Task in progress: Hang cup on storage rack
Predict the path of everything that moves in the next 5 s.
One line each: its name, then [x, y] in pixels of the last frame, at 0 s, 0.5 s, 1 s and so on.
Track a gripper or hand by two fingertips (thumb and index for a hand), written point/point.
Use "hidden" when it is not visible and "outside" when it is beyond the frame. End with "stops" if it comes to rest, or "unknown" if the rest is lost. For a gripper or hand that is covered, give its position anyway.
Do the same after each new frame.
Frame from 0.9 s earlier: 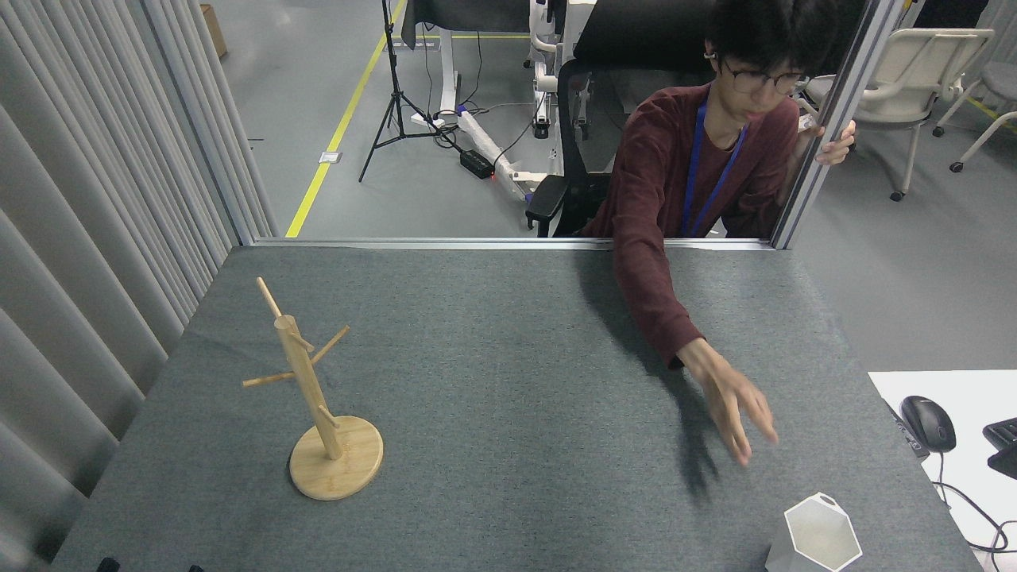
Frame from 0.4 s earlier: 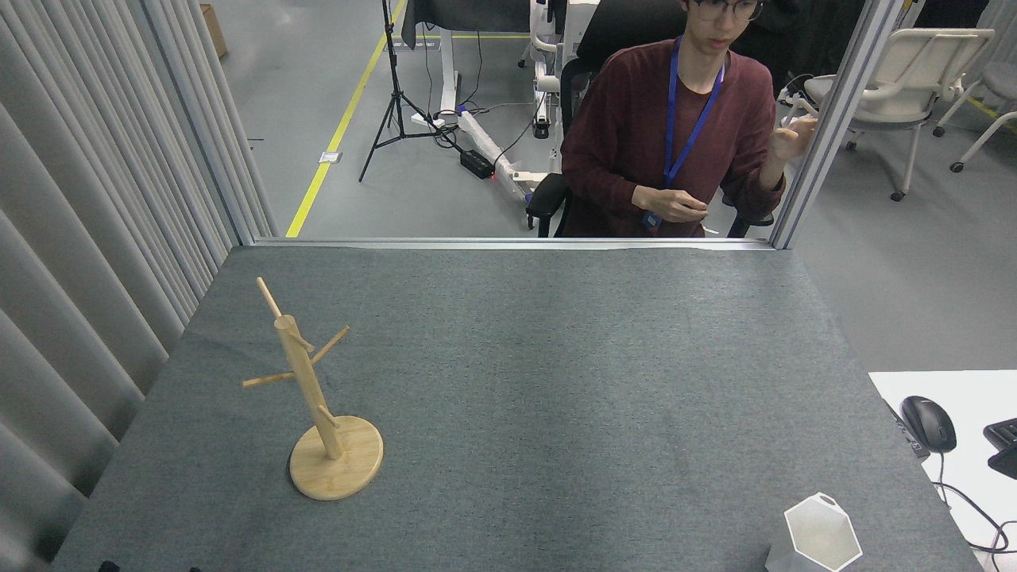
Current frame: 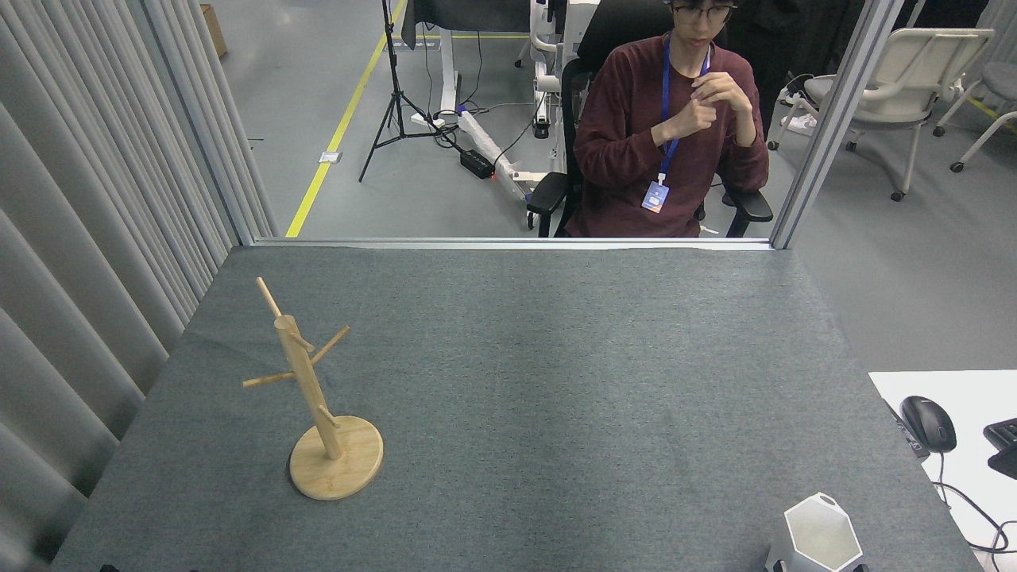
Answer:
white hexagonal cup: [814, 539] [810, 531] [814, 533] [816, 532] [816, 501] [729, 462] [613, 464] [548, 471] [518, 475] [500, 484] [489, 488]
hand on the left: [709, 103]/[715, 108] [706, 42]/[717, 51] [708, 44]/[721, 54] [711, 46]/[724, 56] [712, 46]/[725, 56] [708, 37]/[720, 46] stops
hand on the right: [701, 86]/[694, 83] [699, 37]/[688, 45] [702, 40]/[692, 47] [704, 43]/[694, 50] [704, 43]/[694, 51] [703, 35]/[691, 44] stops
robot's left gripper: [118, 562]/[195, 566] [116, 568]/[192, 570] [115, 568]/[192, 570] [114, 567]/[191, 570] [170, 541]/[242, 552] [403, 487]/[458, 531] [450, 485]/[506, 535] [475, 467]/[533, 522] [493, 470]/[552, 526] stops
robot's right gripper: [854, 563]/[780, 562] [838, 545]/[768, 544] [845, 547]/[774, 547] [845, 529]/[783, 531] [829, 509]/[787, 512] [738, 436]/[696, 449] [618, 455]/[575, 473] [558, 460]/[514, 482] [528, 465]/[483, 490] [509, 471]/[463, 498] [499, 475]/[451, 504]

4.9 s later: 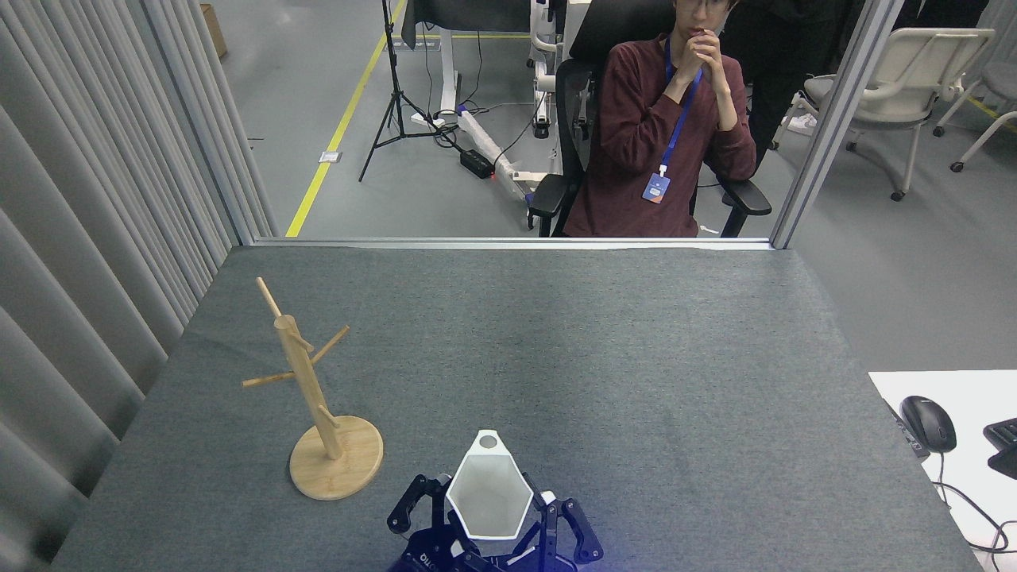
white hexagonal cup: [489, 488] [489, 488] [492, 494] [496, 501] [485, 500] [330, 494] [244, 451] [262, 411] [276, 404] [283, 413] [286, 416]
hand on the left: [707, 35]/[718, 45] [707, 40]/[720, 48] [674, 45]/[688, 52] [666, 47]/[680, 53] [687, 41]/[699, 48] stops
hand on the right: [702, 32]/[690, 41] [705, 37]/[693, 44] [672, 41]/[660, 50] [665, 43]/[653, 54] [686, 38]/[673, 49] [687, 31]/[674, 42] stops
robot's left gripper: [489, 465]/[549, 520] [510, 468]/[538, 494] [522, 476]/[534, 488] [525, 491]/[536, 503] [520, 490]/[532, 501] [358, 472]/[371, 479] [234, 425]/[245, 429] [262, 386]/[276, 392] [255, 380]/[318, 413] [254, 408]/[317, 439] [227, 440]/[294, 467]
robot's right gripper: [499, 475]/[451, 504] [501, 474]/[451, 504] [516, 474]/[440, 520] [519, 453]/[439, 503] [761, 420]/[689, 414] [821, 535]/[746, 544] [829, 540]/[754, 547] stops

